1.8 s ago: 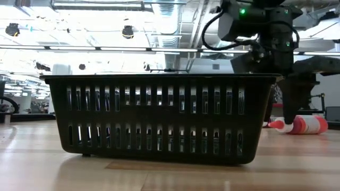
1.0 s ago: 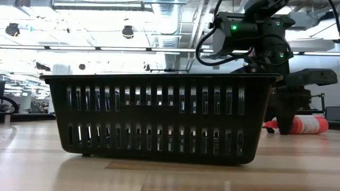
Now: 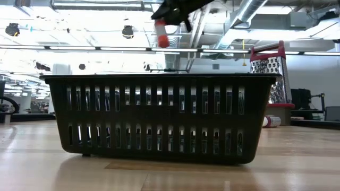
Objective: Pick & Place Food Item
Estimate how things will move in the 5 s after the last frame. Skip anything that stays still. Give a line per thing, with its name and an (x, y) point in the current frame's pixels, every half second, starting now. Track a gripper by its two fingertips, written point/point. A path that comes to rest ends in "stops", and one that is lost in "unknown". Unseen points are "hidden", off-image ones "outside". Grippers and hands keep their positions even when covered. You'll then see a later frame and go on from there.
red squeeze bottle: (161, 32) (163, 52) (167, 67) hidden hidden hidden hidden hidden hidden hidden hidden
robot's right gripper: (151, 18)/(154, 22) (148, 45)/(152, 49) (163, 52)/(167, 56) (156, 69)/(159, 73) (155, 87)/(160, 89) (155, 85)/(163, 90) (171, 53)/(179, 57) (245, 86)/(254, 87) (288, 99)/(274, 97) (273, 102)/(258, 101) (269, 116)/(254, 115)

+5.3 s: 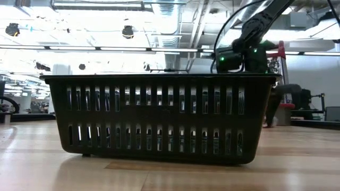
magenta bottle with white cap: (268, 121) hidden (182, 54) (155, 53) (142, 56) (152, 61) (161, 73) hidden hidden hidden hidden
robot's left gripper: outside outside outside outside outside outside outside outside outside outside (82, 1)/outside
robot's right gripper: (267, 126)/(255, 125) (256, 125)/(250, 124) (193, 67)/(191, 69) (135, 22)/(136, 26) (118, 24)/(120, 29) (141, 39)/(143, 44) (156, 57)/(159, 61) (158, 71)/(161, 74) (157, 71)/(163, 77) (161, 19)/(165, 31) outside

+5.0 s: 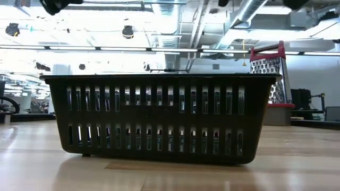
robot's left gripper: (82, 1)/outside (12, 5)/outside (89, 7)/outside outside outside (29, 8)/outside (9, 12)/outside outside outside outside outside

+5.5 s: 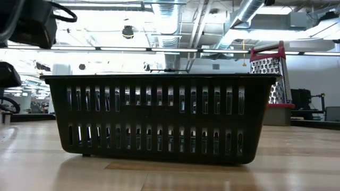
green frosted donut: hidden (11, 32) (120, 23) (170, 35) (210, 51) (215, 69) (221, 77) (226, 85) (232, 93) (233, 95) (233, 95)
robot's left gripper: outside (15, 53)/(8, 38) (125, 43)/(126, 30) (187, 50)/(189, 37) (198, 64)/(201, 55) (199, 68)/(203, 60) (206, 74)/(210, 66) (203, 78)/(211, 64) (196, 85)/(202, 71) (189, 59)/(194, 42) outside

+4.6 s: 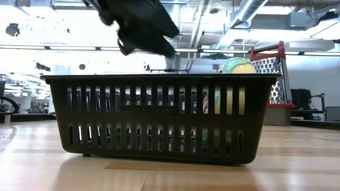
white frosted donut: hidden hidden hidden hidden hidden hidden hidden (11, 82) (94, 40) (138, 23) (147, 33)
robot's left gripper: (173, 51)/(175, 33) outside outside outside outside outside outside (23, 83)/(7, 80) (106, 32)/(97, 30) (146, 23)/(138, 25) (159, 17)/(148, 22)

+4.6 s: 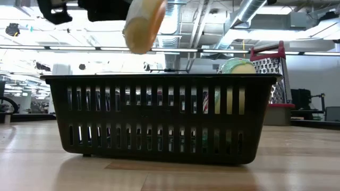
white frosted donut: (145, 21) (148, 36) (157, 57) (165, 72) (166, 71) (170, 69) (169, 79) (181, 103) stops
robot's left gripper: (154, 12)/(146, 15) (159, 22)/(147, 27) (172, 47)/(159, 55) (178, 57)/(166, 66) (177, 55)/(163, 64) (187, 53)/(171, 64) (186, 54)/(164, 67) (192, 49)/(170, 62) (189, 3)/outside outside outside
robot's right gripper: outside outside outside outside outside outside outside outside outside (219, 7)/(222, 22) (213, 61)/(211, 68)

